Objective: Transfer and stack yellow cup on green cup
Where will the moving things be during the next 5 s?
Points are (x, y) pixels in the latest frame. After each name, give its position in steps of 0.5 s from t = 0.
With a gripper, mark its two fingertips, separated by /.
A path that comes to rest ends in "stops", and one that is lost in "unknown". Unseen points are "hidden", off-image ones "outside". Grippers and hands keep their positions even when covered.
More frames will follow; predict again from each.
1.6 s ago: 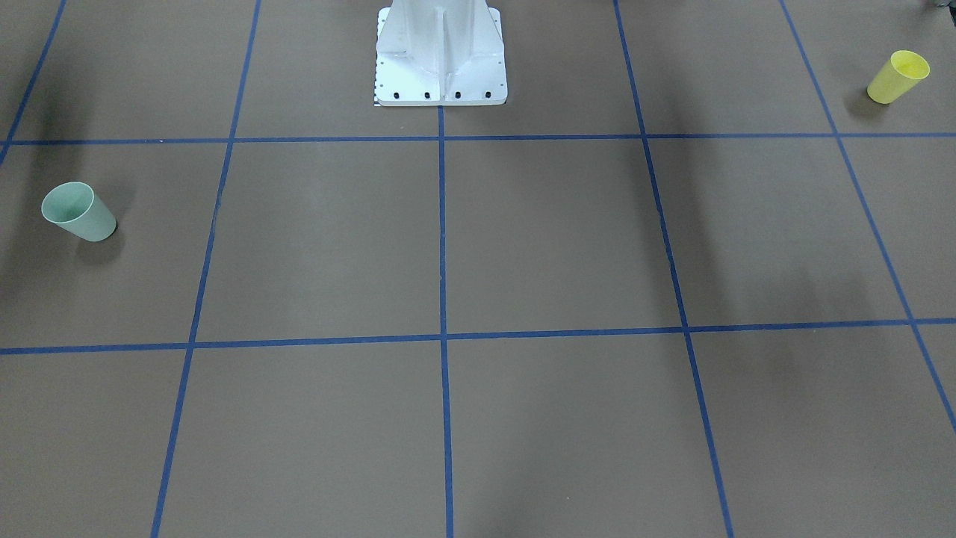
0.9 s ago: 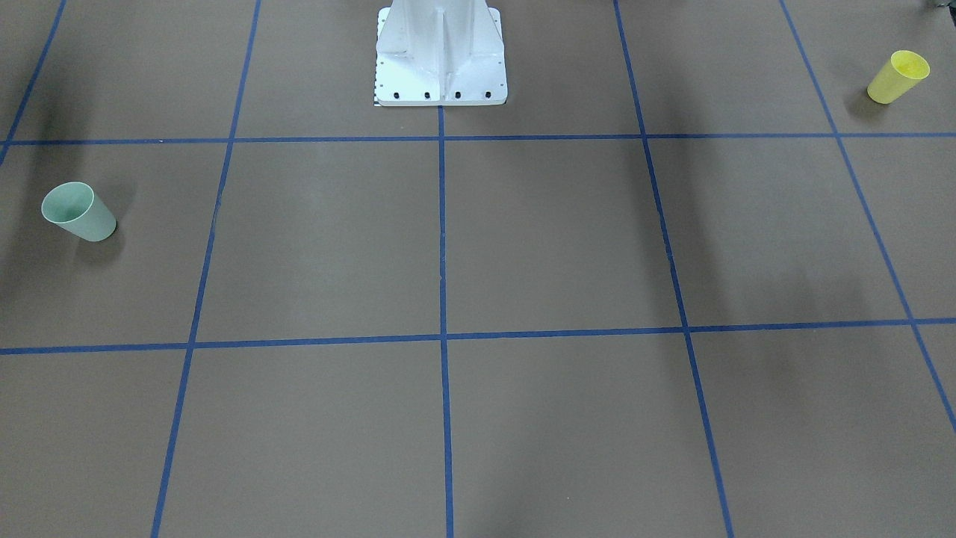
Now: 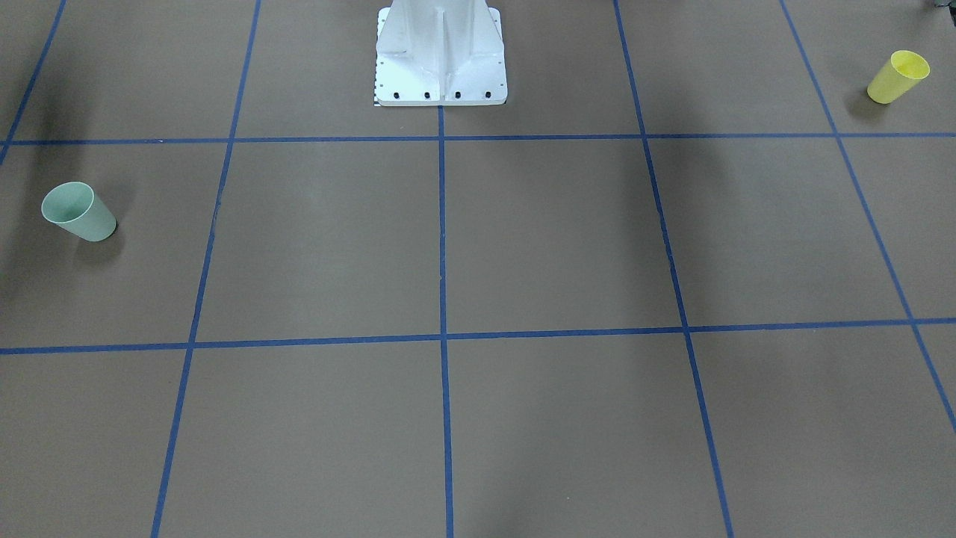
robot's left gripper: outside outside outside outside outside outside outside outside outside (912, 68)/outside (890, 74)/(934, 95)

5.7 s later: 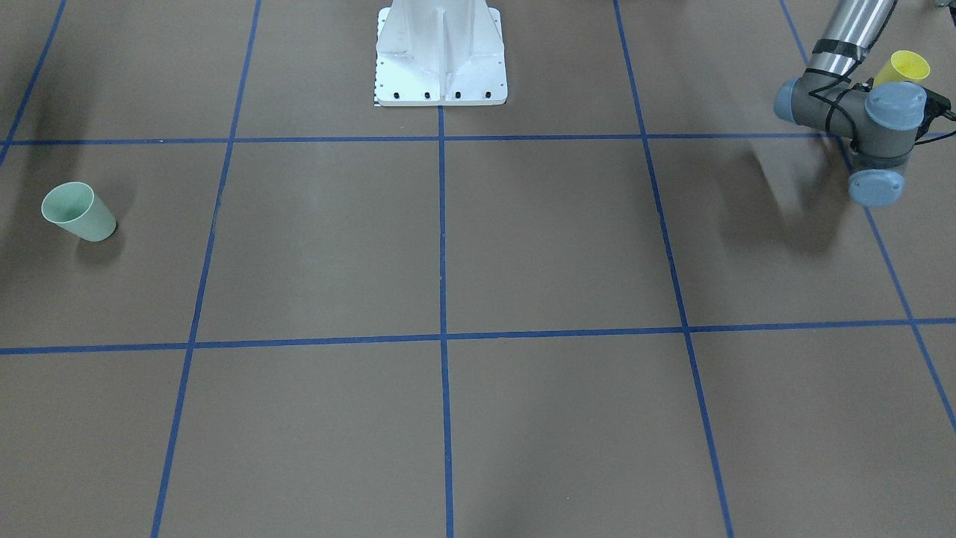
yellow cup: (898, 78) (898, 76) (899, 74) (902, 72) (912, 66) (926, 55) (941, 43) hidden hidden hidden hidden
robot's left gripper: (870, 82)/(910, 102) (866, 73)/(905, 90) (878, 62)/(917, 80) (885, 61)/(924, 79) (885, 63)/(921, 81) (890, 63)/(916, 77) (911, 42)/(936, 59) outside outside outside outside

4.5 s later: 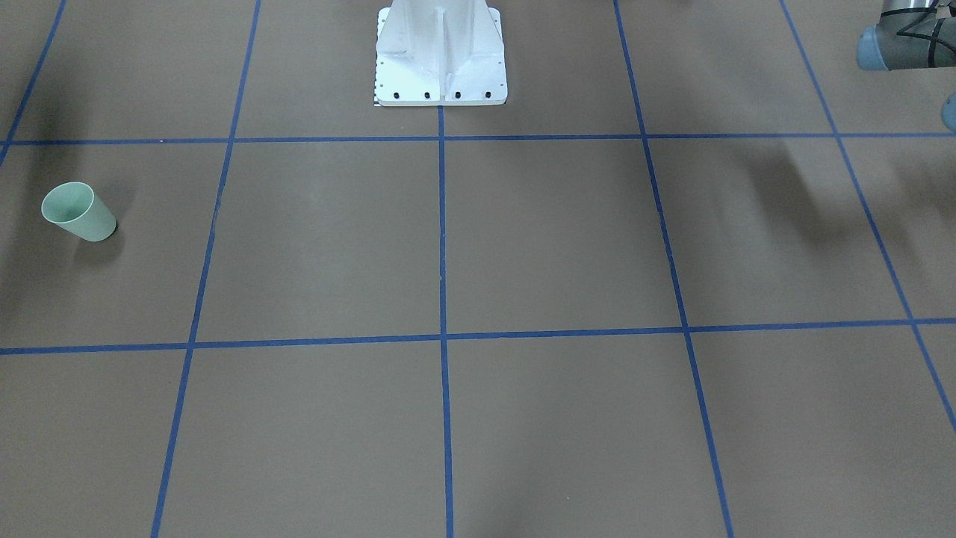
yellow cup: hidden hidden hidden hidden hidden hidden (950, 259) (852, 233) (722, 200) (596, 169) (537, 183)
robot's left gripper: outside outside outside outside outside outside outside (898, 272)/(848, 232) (745, 233)/(714, 187) (589, 206)/(580, 165) (516, 218)/(511, 180)
robot's right gripper: outside outside outside outside outside outside outside outside outside outside (81, 196)/(24, 215)

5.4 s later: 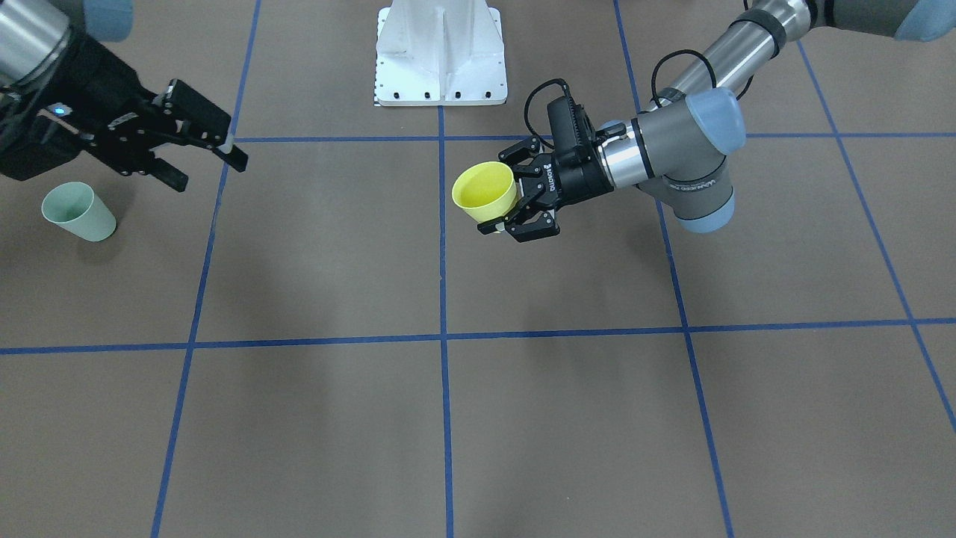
yellow cup: (487, 194) (469, 188) (452, 182) (450, 177) (447, 172) (448, 171) (449, 171) (444, 172) (418, 181) (361, 203) (237, 254)
robot's left gripper: (483, 228)/(478, 190) (456, 225)/(453, 187) (447, 217)/(444, 179) (442, 210)/(441, 173) (440, 205)/(439, 168) (439, 206)/(437, 169) (439, 206)/(438, 169) (440, 208)/(438, 165) (446, 218)/(440, 165) (449, 224)/(441, 171) (454, 234)/(442, 181)
robot's right gripper: (248, 168)/(191, 187) (382, 142)/(325, 165) (424, 154)/(367, 175) (443, 167)/(385, 187) (452, 173)/(395, 192) (457, 173)/(402, 192) (447, 183)/(422, 191) (435, 185)/(431, 187) (412, 185)/(409, 186) (362, 211)/(359, 212) (245, 265)/(242, 265)

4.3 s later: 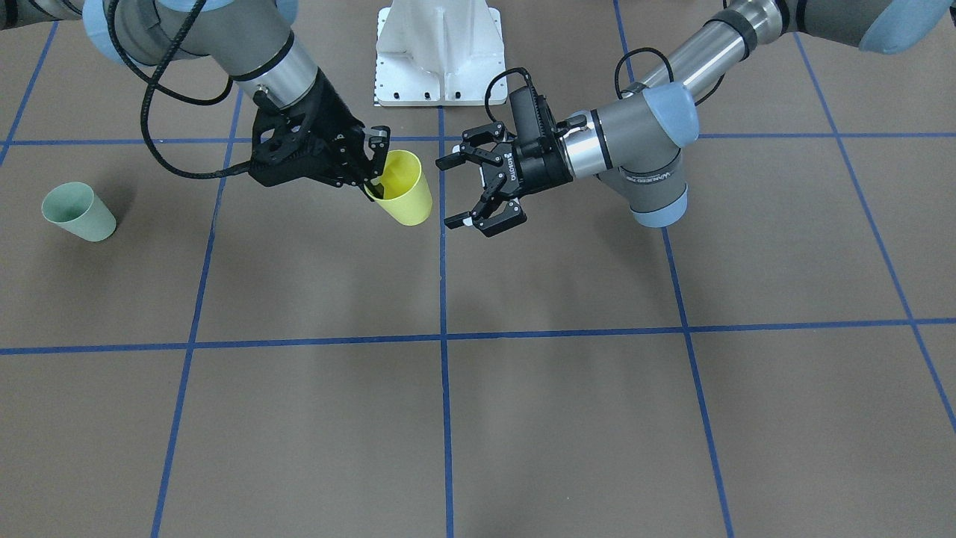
yellow cup: (400, 187) (277, 238) (154, 285) (39, 290) (26, 275) (13, 260) (0, 244) (2, 222) (6, 197) (27, 166) (34, 172)
robot's left gripper: (448, 223)/(440, 169) (453, 231)/(442, 177) (465, 257)/(446, 202) (522, 323)/(485, 273) (677, 397)/(620, 358) (816, 414)/(748, 385) outside/(881, 360) outside outside outside outside
robot's right gripper: (384, 197)/(382, 198) (290, 249)/(286, 249) (134, 288)/(131, 288) (12, 293)/(8, 293) outside outside outside outside outside (6, 172)/(3, 172) (14, 178)/(12, 178)

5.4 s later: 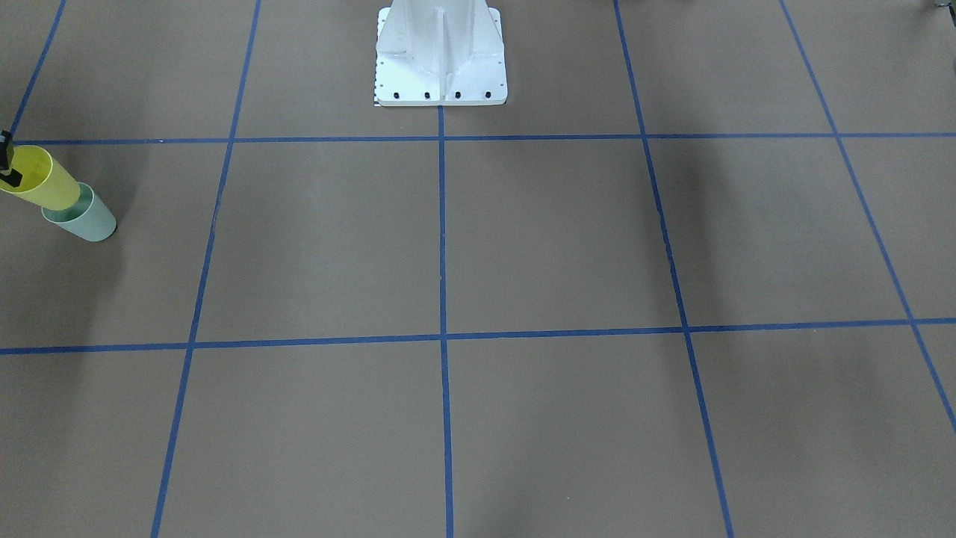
yellow cup: (40, 178) (61, 198) (69, 205) stops
robot's right gripper: (21, 182)/(18, 183) (27, 186)/(22, 186) (46, 185)/(1, 190) (15, 197)/outside outside outside stops

